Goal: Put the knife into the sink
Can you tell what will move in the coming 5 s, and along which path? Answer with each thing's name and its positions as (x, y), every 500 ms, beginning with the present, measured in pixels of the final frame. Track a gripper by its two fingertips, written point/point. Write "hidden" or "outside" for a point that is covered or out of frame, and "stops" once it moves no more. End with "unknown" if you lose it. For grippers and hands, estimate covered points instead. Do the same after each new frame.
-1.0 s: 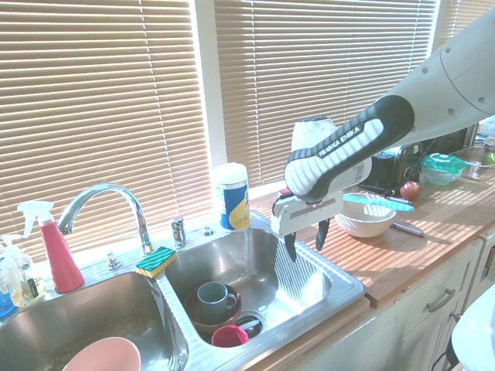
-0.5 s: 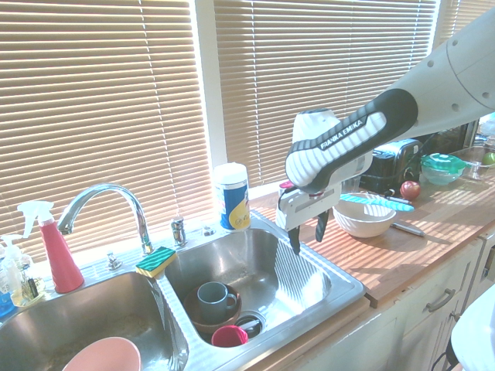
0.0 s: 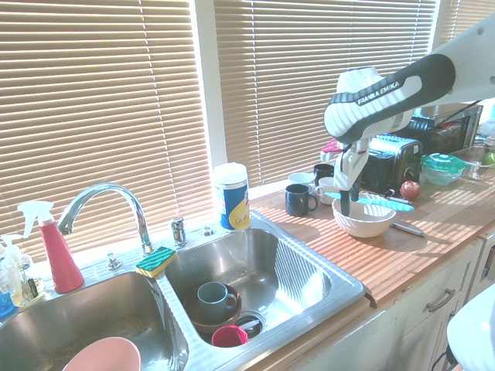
turquoise knife: (370, 202) (370, 202) (370, 202) (370, 202) (369, 203) (367, 204) (367, 203) (350, 179) (278, 209) (266, 254) (258, 286)
robot gripper: (346, 216)/(354, 202) (365, 206)/(367, 193) (371, 209)/(375, 194) (370, 213)/(379, 198) (375, 211)/(382, 200) (374, 211)/(377, 205) (374, 210)/(377, 204) (357, 186)/(361, 180) (283, 216)/(292, 210) (269, 263)/(278, 255) (261, 295)/(270, 288)

